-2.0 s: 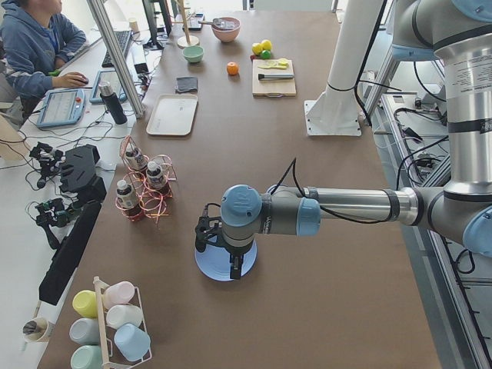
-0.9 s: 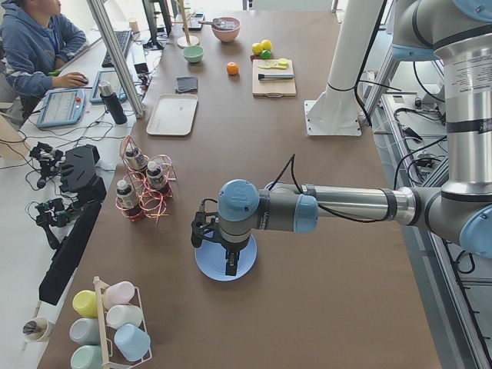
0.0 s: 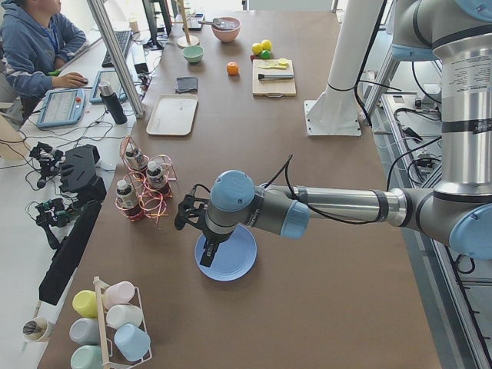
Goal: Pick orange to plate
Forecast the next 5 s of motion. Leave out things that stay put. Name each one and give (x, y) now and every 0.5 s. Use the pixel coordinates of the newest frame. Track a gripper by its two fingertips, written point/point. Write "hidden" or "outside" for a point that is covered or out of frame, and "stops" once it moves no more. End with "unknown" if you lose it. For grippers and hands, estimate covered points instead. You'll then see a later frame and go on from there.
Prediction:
blue plate: (225, 251) (225, 251) (225, 251) (225, 251) (225, 251) (225, 251) (221, 221) (217, 184) (220, 138) (226, 125) (232, 115)
left gripper: (204, 265)/(208, 254) (210, 278)/(213, 264) (215, 291)/(218, 273) (219, 303)/(223, 281) (216, 304)/(220, 281) (217, 298)/(219, 287) (216, 264)/(218, 255) (215, 223)/(216, 214) (222, 165)/(223, 159) (228, 147)/(229, 141) (234, 133)/(234, 127)

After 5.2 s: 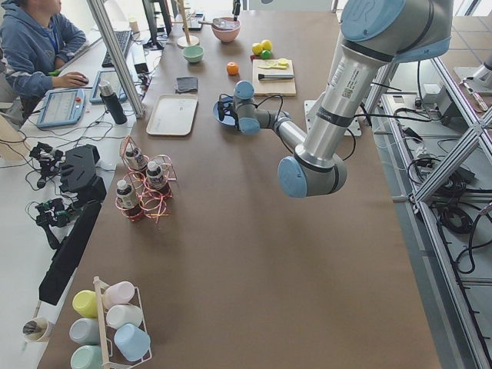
orange fruit: (232, 68) (232, 68) (232, 68) (232, 68) (232, 68) (232, 68) (232, 68) (233, 78) (234, 92) (236, 106) (236, 111)
left gripper: (236, 128)/(236, 122) (229, 131)/(230, 122) (219, 150)/(220, 141) (206, 183)/(208, 174) (197, 209)/(199, 200) (199, 212)/(201, 204) (201, 216)/(202, 207) (204, 221)/(205, 212) (207, 227)/(209, 218) (211, 232)/(212, 223) (212, 234)/(214, 225)
right gripper: (235, 21)/(235, 18) (231, 29)/(232, 26) (228, 41)/(229, 38) (226, 56)/(227, 52) (226, 68)/(227, 63) (229, 70)/(229, 65) (232, 73)/(232, 67) (233, 83)/(234, 77) (234, 97)/(235, 91) (235, 111)/(236, 105) (235, 116)/(236, 109)

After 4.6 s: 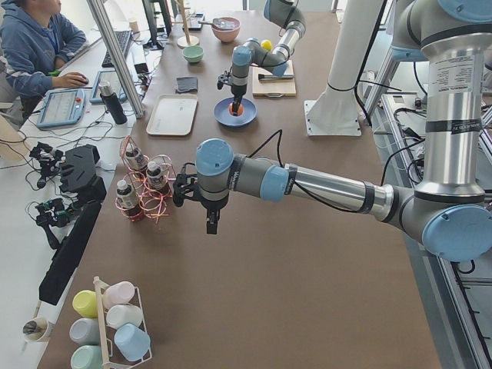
left gripper: (211, 234)/(213, 224) (212, 235)/(214, 225) (214, 240)/(216, 230) (219, 256)/(220, 246) (223, 273)/(225, 262) (226, 284)/(228, 273) (227, 285)/(228, 274) (228, 288)/(229, 277) (229, 290)/(230, 279) (231, 291)/(232, 281) (233, 292)/(234, 282)
right gripper: (235, 115)/(236, 108) (235, 117)/(236, 109) (234, 111)/(234, 104) (228, 85)/(229, 79) (223, 60)/(223, 55) (219, 44)/(220, 40) outside outside outside outside outside

